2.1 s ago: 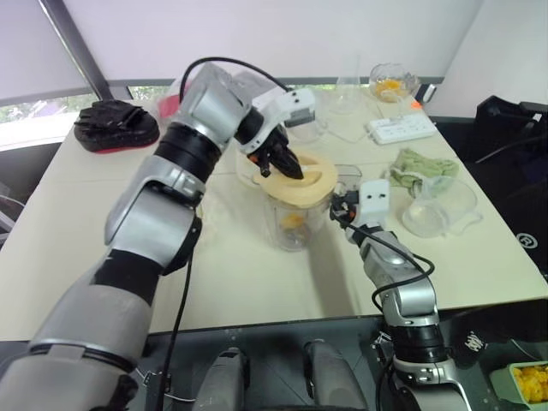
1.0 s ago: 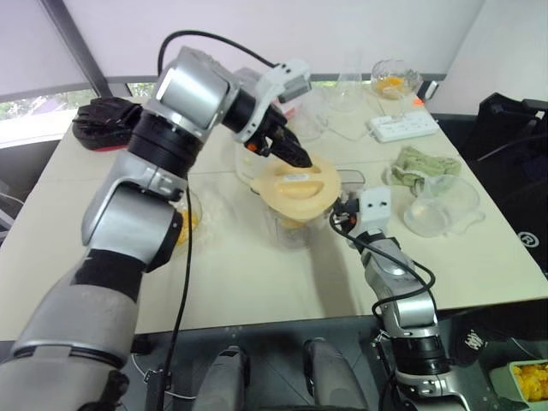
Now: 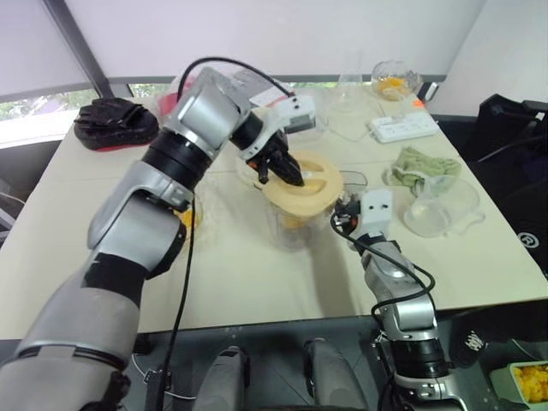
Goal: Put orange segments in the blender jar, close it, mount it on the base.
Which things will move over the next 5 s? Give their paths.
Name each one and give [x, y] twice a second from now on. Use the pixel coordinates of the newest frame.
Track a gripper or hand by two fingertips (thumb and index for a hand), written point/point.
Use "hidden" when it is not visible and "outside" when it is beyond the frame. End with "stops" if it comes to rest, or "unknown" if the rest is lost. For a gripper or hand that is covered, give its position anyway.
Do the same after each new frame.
clear blender jar: [305, 205] [306, 206] [304, 209] [314, 191] [325, 173] [328, 104] [277, 54] [253, 54] [253, 64] [254, 68] [276, 70]
yellow blender lid: [302, 182] [303, 182] [301, 187] [313, 168] [325, 148] [329, 64] [269, 10] [240, 4] [243, 15] [245, 21] [268, 24]
left gripper: [303, 186]/[301, 179] [306, 186]/[303, 179] [306, 198]/[303, 190] [282, 184]/[272, 175] [257, 171]/[241, 159] [252, 191]/[233, 179] [251, 202]/[232, 192] [247, 204]/[226, 195] [247, 204]/[225, 195] [245, 204]/[222, 194] [254, 206]/[233, 196]
right gripper: [341, 194]/[351, 192] [342, 194]/[352, 192] [341, 195]/[351, 193] [352, 182]/[362, 179] [363, 168]/[374, 165] [372, 89]/[384, 86] [318, 33]/[330, 30] [292, 38]/[304, 35] [291, 58]/[303, 55] [290, 66]/[302, 63] [315, 61]/[327, 59]
human hand: outside outside outside outside outside outside outside outside [527, 154]/[527, 146] [503, 152]/[502, 144] [482, 150]/[482, 142]

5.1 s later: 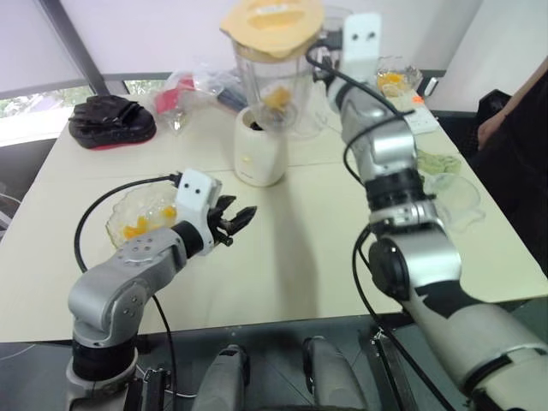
clear blender jar: [282, 70] [314, 125] [316, 169] [306, 185] [305, 185] [305, 185] [307, 185] [307, 185] [322, 123] [293, 72] [262, 68]
yellow blender lid: [274, 24] [310, 87] [317, 141] [305, 160] [304, 160] [305, 160] [307, 160] [307, 160] [322, 88] [287, 25] [252, 22]
left gripper: [257, 206]/[236, 197] [266, 208]/[247, 197] [265, 213]/[246, 201] [266, 212]/[246, 200] [267, 211]/[248, 199] [272, 210]/[253, 197] [272, 210]/[253, 197] [273, 210]/[254, 197] [274, 210]/[255, 197] [271, 211]/[251, 199] [261, 210]/[240, 199]
right gripper: [321, 60]/[333, 57] [353, 116]/[365, 113] [348, 164]/[359, 162] [339, 179]/[353, 176] [335, 185]/[360, 178] [338, 181]/[361, 177] [342, 180]/[355, 177] [342, 180]/[354, 177] [363, 116]/[375, 113] [334, 65]/[346, 62] [301, 64]/[313, 61]
human hand: [479, 149]/[479, 141] [474, 148]/[472, 141] [479, 151]/[476, 143] [486, 154]/[484, 146] [491, 157]/[488, 148] [496, 161]/[495, 152] [507, 169]/[509, 161] [520, 173]/[523, 164] [515, 167]/[517, 159] [509, 162]/[511, 154] [505, 159]/[507, 150]

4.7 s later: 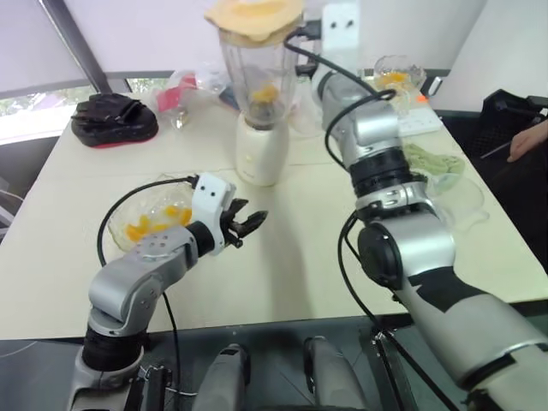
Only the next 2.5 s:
clear blender jar: [266, 65] [259, 69] [259, 73] [259, 76] [263, 75] [266, 77]
yellow blender lid: [257, 15] [248, 27] [249, 32] [251, 35] [254, 33] [258, 34]
left gripper: [268, 212]/[248, 200] [256, 209]/[235, 199] [250, 207]/[229, 197] [249, 205]/[227, 195] [241, 204]/[219, 195] [233, 204]/[211, 194]
right gripper: [306, 59]/[318, 57] [297, 67]/[309, 64] [296, 71]/[308, 69] [295, 74]/[310, 72] [310, 115]/[331, 108] [322, 140]/[348, 123]
human hand: [509, 161]/[511, 152] [503, 157]/[505, 149] [499, 157]/[500, 148] stops

